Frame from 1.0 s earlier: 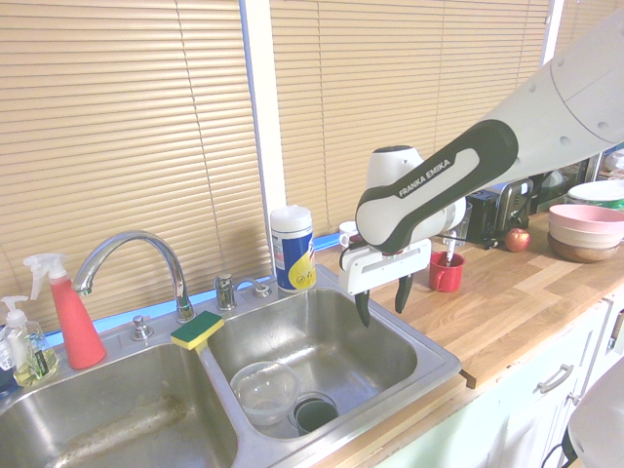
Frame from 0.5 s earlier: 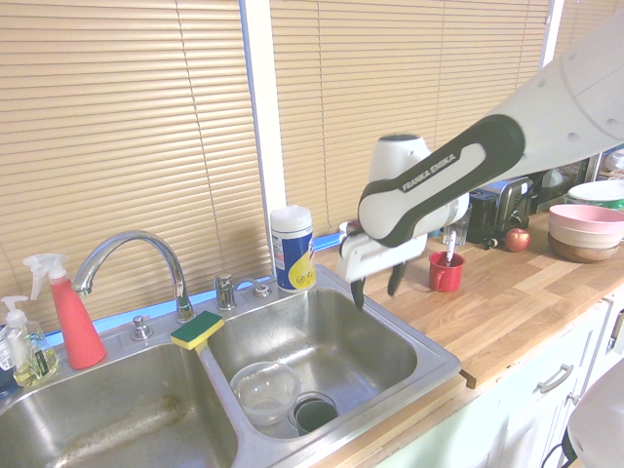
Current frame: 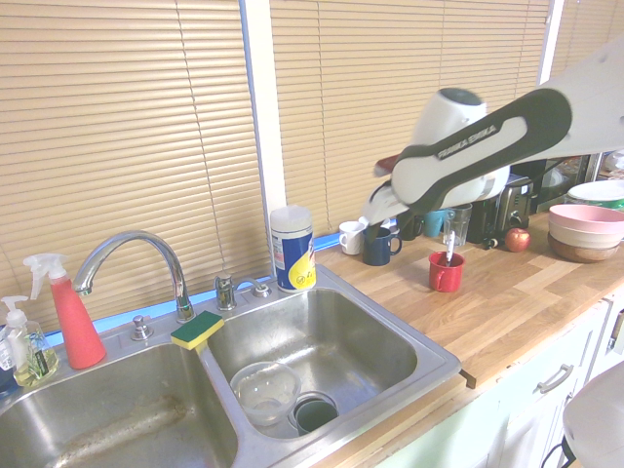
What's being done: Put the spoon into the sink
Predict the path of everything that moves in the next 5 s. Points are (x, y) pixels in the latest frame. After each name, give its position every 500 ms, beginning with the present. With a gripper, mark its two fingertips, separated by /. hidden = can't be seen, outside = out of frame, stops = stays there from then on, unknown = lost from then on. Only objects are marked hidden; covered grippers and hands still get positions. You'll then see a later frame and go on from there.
white-handled spoon: (449, 256) (449, 256) (449, 256) (449, 256) (449, 256) (451, 257) (457, 257) (453, 246) (427, 234) (380, 273) (357, 311)
robot gripper: (370, 244)/(399, 232) (412, 226)/(439, 217) (429, 231)/(456, 223) (436, 238)/(459, 232) (444, 246)/(461, 240) (448, 250)/(459, 247) (449, 249)/(457, 246) (445, 234)/(452, 232) (418, 223)/(425, 221) (367, 264)/(373, 261) (340, 312)/(347, 309)

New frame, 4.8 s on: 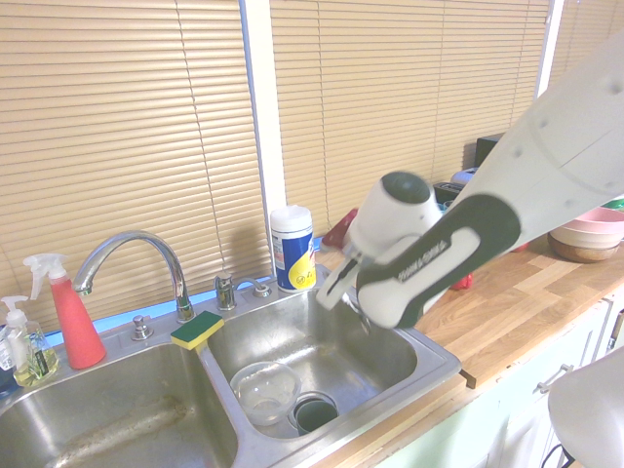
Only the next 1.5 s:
robot gripper: (342, 300)/(348, 297) (338, 330)/(346, 326) (333, 359)/(344, 354) (330, 383)/(342, 376)

